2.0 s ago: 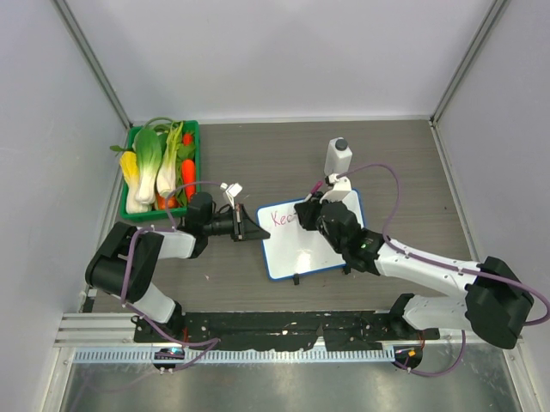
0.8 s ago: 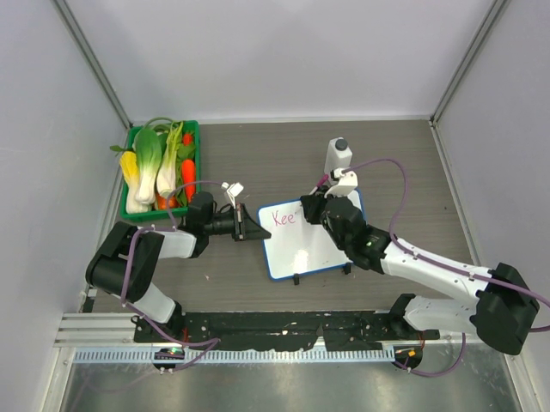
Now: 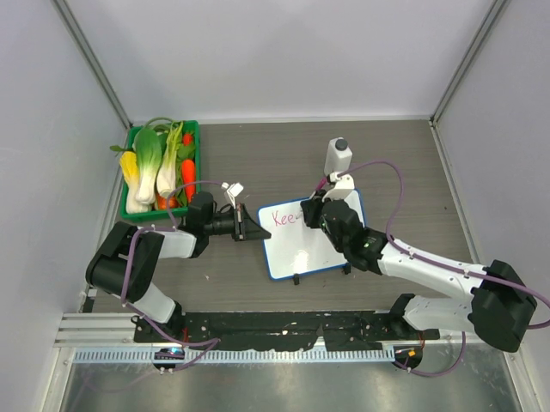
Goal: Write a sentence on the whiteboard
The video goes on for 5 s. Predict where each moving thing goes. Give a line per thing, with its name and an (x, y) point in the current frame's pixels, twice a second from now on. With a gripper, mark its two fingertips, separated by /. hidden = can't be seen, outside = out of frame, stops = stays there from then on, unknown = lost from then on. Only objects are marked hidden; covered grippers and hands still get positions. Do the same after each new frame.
pink-capped marker: (312, 197) (314, 203) (314, 197) (311, 194) (312, 193) (314, 195) (317, 195) (320, 194) (326, 193) (328, 193) (331, 191)
robot's right gripper: (305, 202)/(308, 202) (306, 211)/(310, 211) (306, 209)/(310, 208) (303, 200)/(307, 200) (306, 198)/(309, 198) (307, 200)/(311, 200) (306, 203)/(310, 203) (309, 202)/(312, 202) (317, 196)/(320, 197) stops

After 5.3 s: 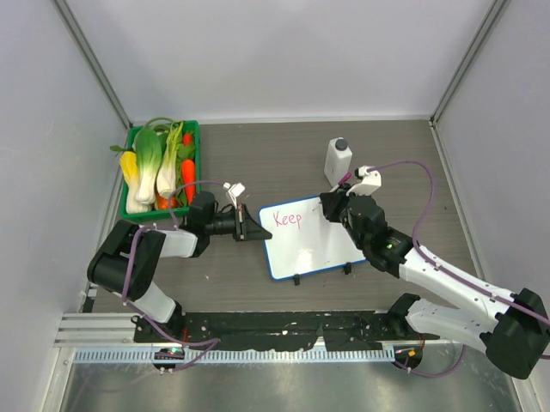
robot's right gripper: (323, 195)/(327, 195) (321, 195)/(324, 195) (318, 196)/(321, 196) (319, 198)/(323, 198) (322, 201)/(326, 202) (324, 197)/(327, 197) (323, 196)/(326, 197) (322, 198)/(326, 199) (322, 206)/(325, 206) (323, 207)/(326, 207) (330, 191)/(334, 192)

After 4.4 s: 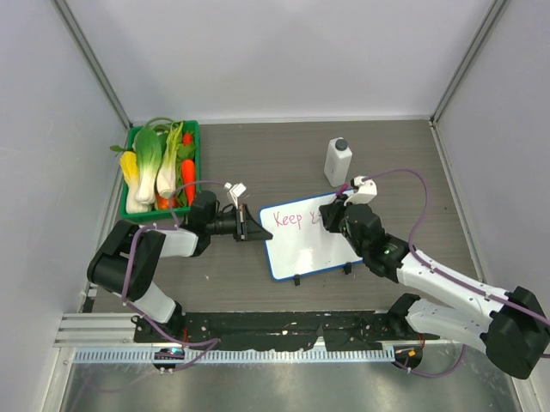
pink-capped marker: (331, 202) (334, 195) (336, 189) (336, 189) (335, 192) (336, 195) (338, 193) (336, 191) (335, 190) (340, 189) (341, 189)
robot's right gripper: (323, 207)/(326, 207) (330, 191)/(334, 192) (327, 193)/(331, 193) (327, 194)/(330, 194) (326, 195)/(329, 196) (329, 200)/(332, 201) (330, 195)/(333, 196) (329, 195)/(332, 195) (327, 194)/(330, 195) (332, 192)/(335, 192) (333, 193)/(336, 194)

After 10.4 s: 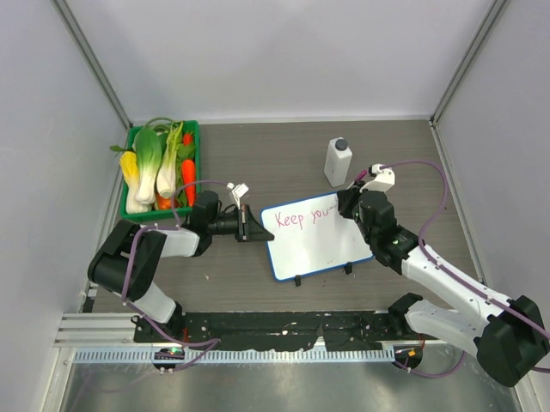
pink-capped marker: (349, 189) (350, 191) (350, 193) (350, 193) (350, 192) (351, 189) (353, 186) (358, 183) (359, 183) stops
robot's right gripper: (341, 192)/(344, 193) (340, 192)/(344, 192) (342, 196)/(346, 196) (343, 198)/(346, 198) (342, 195)/(346, 196) (344, 191)/(348, 192) (345, 190)/(349, 191) (349, 186)/(352, 187) (349, 186)/(352, 187) (352, 186)/(356, 187) (354, 185)/(357, 186)

